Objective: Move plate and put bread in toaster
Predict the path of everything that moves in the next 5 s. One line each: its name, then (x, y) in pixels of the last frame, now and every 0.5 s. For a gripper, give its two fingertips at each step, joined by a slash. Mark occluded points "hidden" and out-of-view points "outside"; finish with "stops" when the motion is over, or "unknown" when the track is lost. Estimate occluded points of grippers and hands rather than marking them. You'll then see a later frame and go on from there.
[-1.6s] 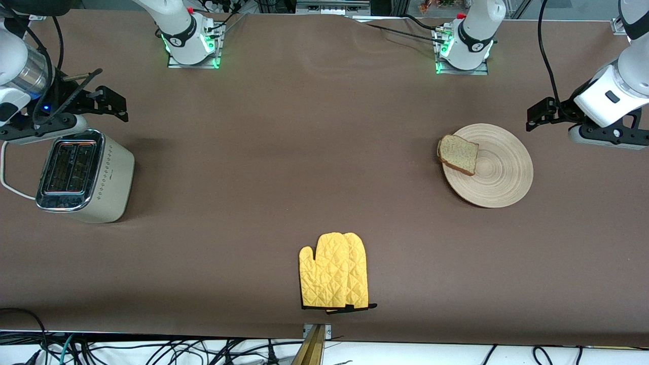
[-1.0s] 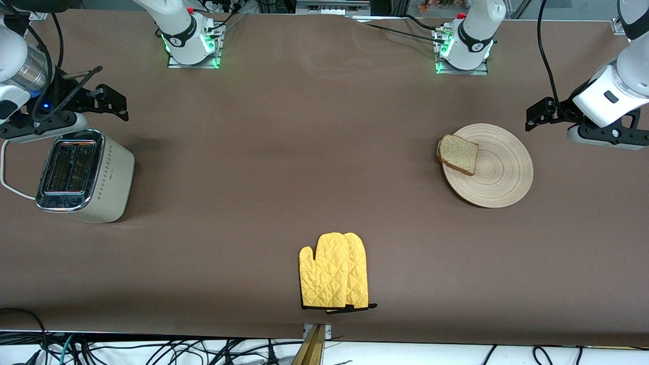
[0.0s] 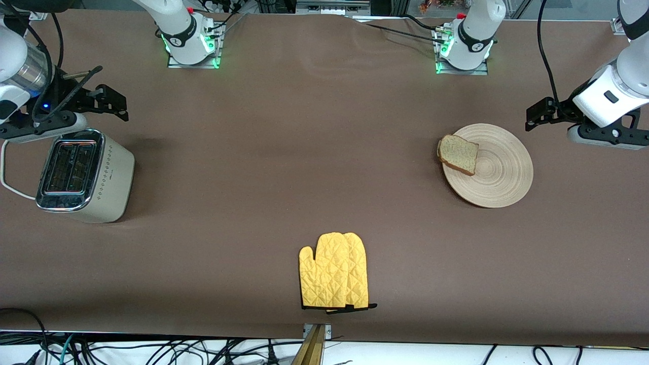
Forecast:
robot's left gripper: (528, 127)/(567, 132) (528, 126)/(566, 131) (528, 126)/(566, 131) (527, 125)/(566, 130) (527, 125)/(566, 130) (543, 126)/(574, 135) (568, 141)/(585, 151) (545, 150)/(550, 162) (533, 161)/(534, 172) (523, 165)/(524, 171) (521, 167)/(521, 168)

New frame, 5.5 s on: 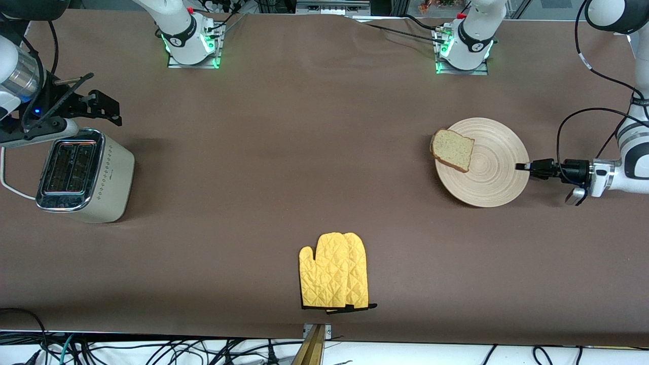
round wooden plate: (482, 162) (435, 176) (392, 186) (370, 186) (347, 186) (335, 187) stops
slice of bread: (452, 150) (406, 161) (364, 172) (344, 175) (325, 178) (314, 180) stops
robot's left gripper: (516, 166)/(516, 167) (476, 183)/(476, 184) (415, 195)/(415, 196) (380, 192)/(381, 192) (372, 190)/(373, 191) (371, 190)/(372, 191) (375, 189)/(380, 194) (412, 178)/(425, 192) (459, 160)/(485, 174) (516, 138)/(556, 147) (526, 136)/(567, 143)
robot's right gripper: (79, 131)/(119, 123) (79, 131)/(119, 123) (79, 132)/(119, 124) (82, 136)/(121, 129) (97, 143)/(134, 135) (140, 157)/(171, 151) (195, 166)/(224, 166) (247, 171)/(273, 176) (278, 169)/(302, 176) (281, 173)/(300, 180) (290, 176)/(299, 179)

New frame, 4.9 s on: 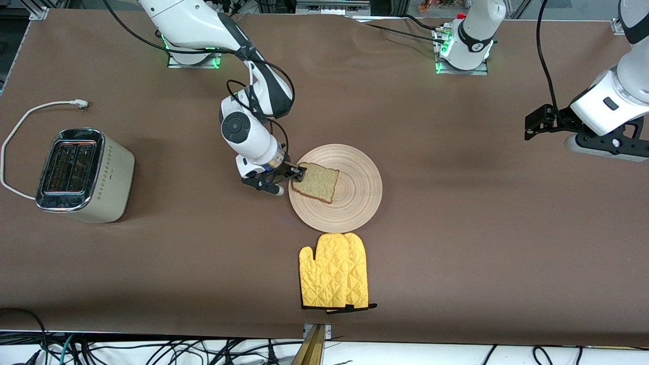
slice of bread: (315, 182) (315, 185) (314, 186) (281, 179) (201, 167) (114, 156) (59, 153) (55, 159) (58, 161) (61, 167) (66, 169)
robot's right gripper: (288, 175)/(300, 179) (293, 178)/(296, 179) (294, 179)/(295, 179) (270, 174)/(271, 174) (190, 167)/(191, 167) (65, 148)/(66, 148) (23, 149)/(25, 149) (23, 155)/(25, 155) (27, 156)/(28, 156) (27, 167)/(28, 167) (37, 171)/(38, 171)

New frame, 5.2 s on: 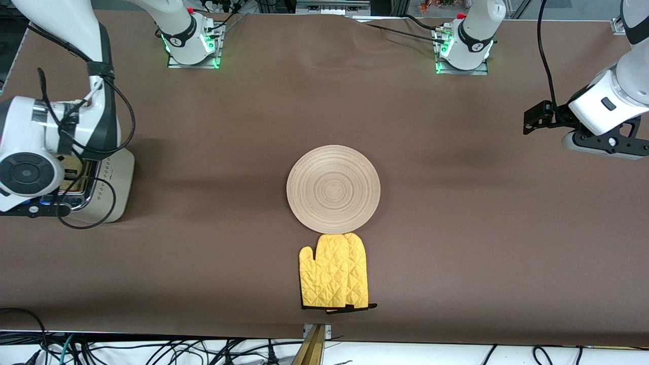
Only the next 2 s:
robot's right gripper: (45, 172)/(46, 173) (58, 173)/(72, 175) (84, 175)/(124, 179) (87, 157)/(126, 153) (89, 140)/(128, 133)

